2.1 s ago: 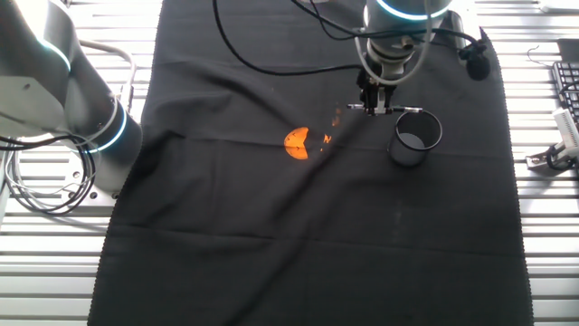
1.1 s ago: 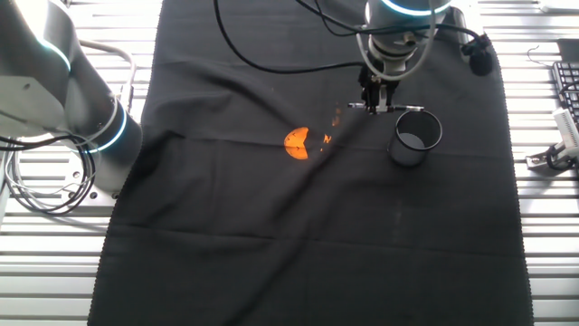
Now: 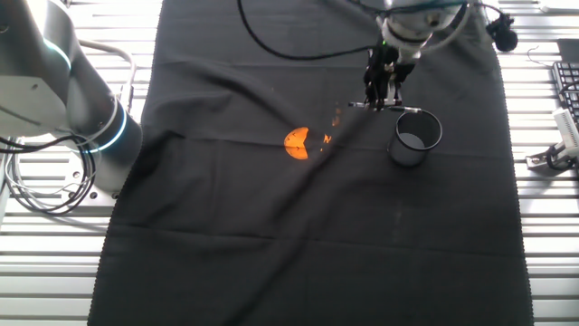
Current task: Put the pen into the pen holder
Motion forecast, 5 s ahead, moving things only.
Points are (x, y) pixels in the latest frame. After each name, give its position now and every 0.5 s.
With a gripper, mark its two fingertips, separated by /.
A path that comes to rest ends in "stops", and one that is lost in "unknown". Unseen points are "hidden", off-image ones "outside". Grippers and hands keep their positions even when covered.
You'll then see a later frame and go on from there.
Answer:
black and silver pen: (385, 107) (385, 109) (385, 109) (385, 113) (388, 122) (389, 124) (391, 126) (393, 126) (397, 124) stops
gripper: (369, 106)/(369, 109) (368, 107)/(369, 109) (368, 107)/(369, 109) (369, 112)/(369, 115) (370, 122)/(370, 125) (375, 122)/(375, 125) (377, 124)/(378, 127) (379, 125)/(379, 128) (379, 124)/(380, 127) (388, 121)/(389, 124) (388, 123)/(389, 126)

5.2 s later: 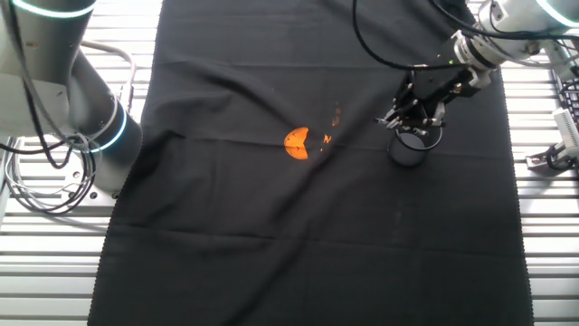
black and silver pen: (402, 126) (407, 123) (413, 125) (411, 129) (414, 132) (415, 133) (415, 134) stops
gripper: (389, 124)/(390, 127) (397, 120)/(398, 123) (402, 122)/(403, 125) (403, 126)/(404, 129) (404, 130)/(405, 133) (405, 132)/(406, 135) (406, 131)/(407, 134) (405, 132)/(405, 135) (405, 128)/(408, 139) (406, 121)/(411, 138) (421, 99)/(427, 118)

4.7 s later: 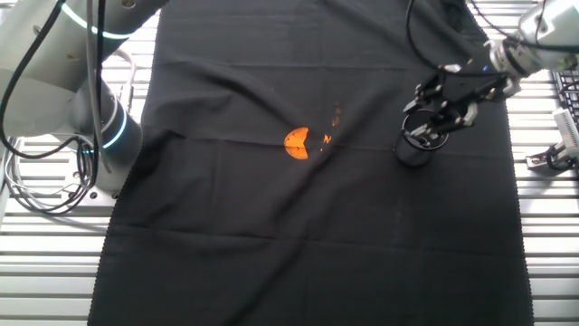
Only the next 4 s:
gripper: (407, 117)/(413, 135) (420, 95)/(426, 113) (417, 91)/(418, 94) (410, 80)/(410, 80) (389, 74)/(389, 74) (380, 77)/(380, 77) (376, 72)/(377, 80) (375, 65)/(377, 84) (374, 65)/(376, 84)

